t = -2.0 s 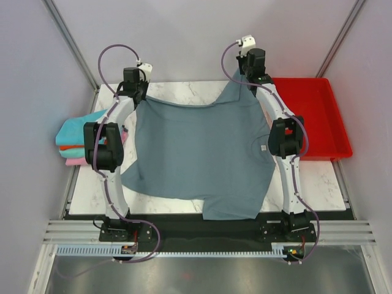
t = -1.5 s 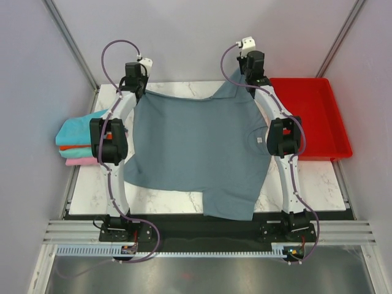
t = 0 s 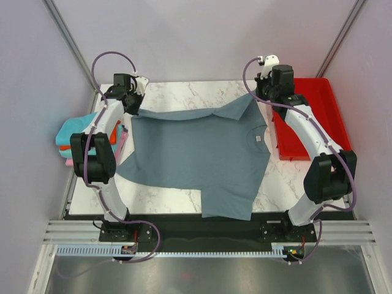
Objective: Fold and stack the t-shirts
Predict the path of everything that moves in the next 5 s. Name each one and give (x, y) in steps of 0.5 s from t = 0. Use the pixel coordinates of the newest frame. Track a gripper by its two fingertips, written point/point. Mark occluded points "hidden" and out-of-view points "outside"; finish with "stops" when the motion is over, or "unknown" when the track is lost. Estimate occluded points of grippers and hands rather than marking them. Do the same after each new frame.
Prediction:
grey-blue t-shirt: (200, 154) (205, 145) (217, 134) (219, 123) (182, 144) (151, 171) (166, 169) (203, 156) (220, 154) (213, 156) (211, 155)
robot's left gripper: (136, 111)/(136, 111) (139, 92)/(139, 92) (135, 82)/(135, 82) (109, 63)/(109, 63) (73, 71)/(73, 71) (119, 82)/(119, 82) (183, 108)/(183, 108) (229, 52)/(229, 52) (193, 79)/(193, 79) (163, 92)/(163, 92) (161, 97)/(161, 97)
robot's right gripper: (257, 90)/(257, 90) (271, 66)/(271, 66) (310, 46)/(310, 46) (353, 31)/(353, 31) outside (362, 29)/(362, 29) (266, 94)/(283, 92) (274, 87)/(294, 84) (246, 118)/(258, 111) (220, 148)/(227, 140) (219, 182)/(223, 180)

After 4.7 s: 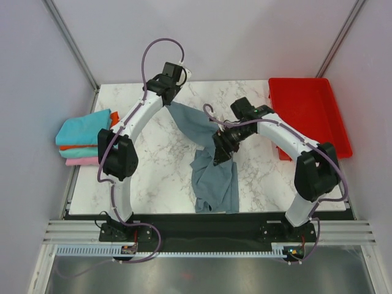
grey-blue t-shirt: (209, 157) (211, 154) (213, 139) (214, 126) stops
robot's left gripper: (162, 97)/(162, 97) (159, 97)/(159, 97) (155, 100)/(155, 100) (152, 102)/(152, 102) stops
robot's right gripper: (214, 164)/(219, 157) (222, 185)/(227, 184) (224, 149)/(236, 148) (230, 114)/(243, 108) (224, 139)/(232, 126) (218, 148)/(223, 137) (212, 147)/(216, 138) (212, 142)/(215, 136) (212, 144)/(216, 137) (214, 141)/(216, 138) (219, 130)/(219, 130)

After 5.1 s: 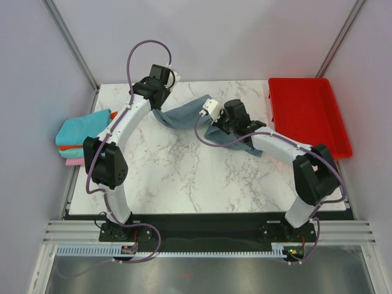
grey-blue t-shirt: (214, 123) (228, 118) (212, 112) (233, 129) (245, 161) (223, 178) (214, 159) (209, 153) (207, 152) (203, 150) (203, 153)
robot's left gripper: (153, 102)/(153, 102) (142, 82)/(142, 82) (122, 59)/(122, 59) (64, 68)/(64, 68) (120, 82)/(120, 82) (152, 125)/(152, 125) (150, 97)/(150, 97) (146, 97)/(146, 97) (142, 93)/(142, 93) (137, 97)/(137, 97) (135, 98)/(135, 98)
robot's right gripper: (222, 121)/(222, 121) (262, 55)/(262, 55) (311, 39)/(311, 39) outside (387, 24)/(387, 24) (265, 82)/(265, 82) (252, 71)/(252, 71) (249, 74)/(249, 74) (249, 73)/(249, 73) (243, 76)/(243, 76) (253, 78)/(253, 78)

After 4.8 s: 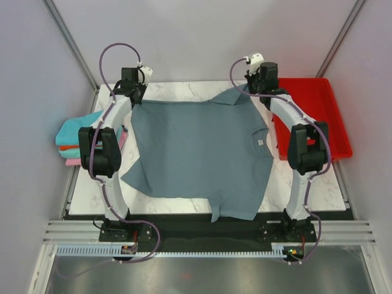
grey-blue t-shirt: (203, 152) (203, 156) (203, 159) stops
robot's left gripper: (136, 97)/(136, 97) (136, 109)/(136, 109) (135, 117)/(135, 117) (135, 126)/(135, 126) (135, 132)/(135, 132) (137, 135)/(137, 135) (130, 139)/(145, 144) (128, 141)/(147, 147) (129, 165)/(145, 169) (127, 171)/(141, 174) (130, 175)/(133, 175)
robot's right gripper: (249, 84)/(249, 84) (254, 90)/(254, 90) (257, 102)/(257, 102) (255, 119)/(255, 119) (252, 129)/(252, 129) (251, 132)/(251, 132) (245, 135)/(254, 131) (235, 122)/(248, 117) (237, 113)/(250, 112) (240, 113)/(252, 113) (240, 115)/(252, 115)

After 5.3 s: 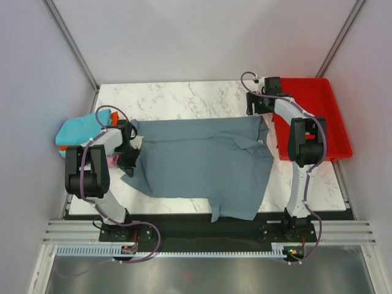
grey-blue t-shirt: (203, 162) (203, 162) (204, 162) (206, 158) (206, 155) (206, 153) stops
robot's left gripper: (132, 175)/(132, 175) (124, 174)/(139, 176) (130, 176)/(130, 176) (131, 174)/(131, 174) (127, 171)/(136, 172) (134, 176)/(140, 177) (137, 178)/(137, 178) (133, 179)/(133, 179) (130, 182)/(130, 182) (120, 180)/(134, 182) (125, 160)/(140, 162)
robot's right gripper: (247, 113)/(260, 111) (250, 115)/(263, 113) (256, 118)/(257, 117) (255, 110)/(255, 110) (249, 103)/(249, 103) (248, 103)/(248, 103) (249, 102)/(249, 102) (253, 101)/(253, 101) (254, 102)/(254, 102) (254, 102)/(254, 102) (221, 94)/(228, 91)

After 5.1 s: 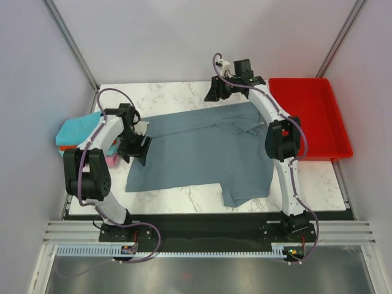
grey-blue t-shirt: (206, 151) (206, 151) (205, 146) (204, 138) stops
robot's left gripper: (130, 162)/(145, 165) (149, 163)/(161, 165) (155, 154)/(166, 156) (156, 140)/(167, 142) (138, 145)/(151, 148) (131, 159)/(142, 161) (127, 161)/(139, 163) (127, 160)/(141, 162) (129, 145)/(144, 148) (137, 154)/(150, 156) (139, 153)/(151, 154)
robot's right gripper: (205, 100)/(211, 98) (198, 117)/(203, 118) (197, 114)/(202, 115) (202, 108)/(208, 109) (203, 107)/(209, 108) (203, 108)/(210, 108) (203, 108)/(210, 108) (206, 108)/(213, 107) (230, 126)/(238, 120) (248, 165)/(255, 157) (259, 182)/(264, 173)

